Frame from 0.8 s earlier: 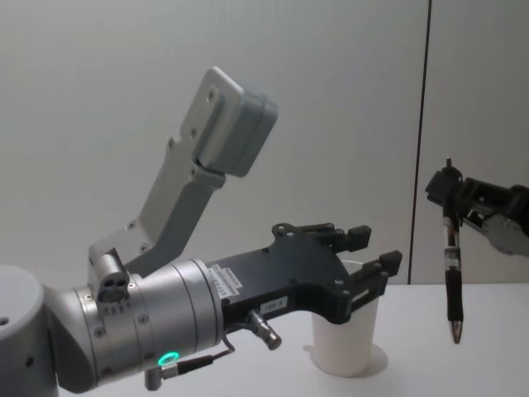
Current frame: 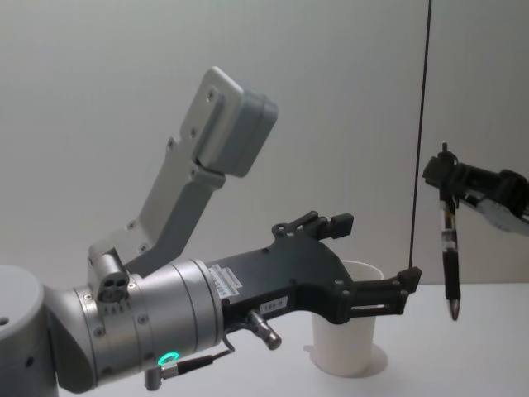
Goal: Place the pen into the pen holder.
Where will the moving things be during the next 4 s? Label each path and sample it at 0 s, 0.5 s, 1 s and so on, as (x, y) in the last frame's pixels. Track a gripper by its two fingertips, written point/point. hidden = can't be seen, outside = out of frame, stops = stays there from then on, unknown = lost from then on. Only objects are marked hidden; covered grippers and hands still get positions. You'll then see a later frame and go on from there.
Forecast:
black and silver pen: (449, 232) (432, 208) (413, 188) (385, 188) (362, 187) hidden hidden hidden hidden
right gripper: (430, 168)/(435, 174) (412, 150)/(416, 155) (392, 137)/(396, 140) (366, 140)/(370, 143) (342, 145)/(346, 147) (329, 156)/(334, 159) (316, 168)/(322, 171) (314, 166)/(322, 171) (315, 161)/(325, 168)

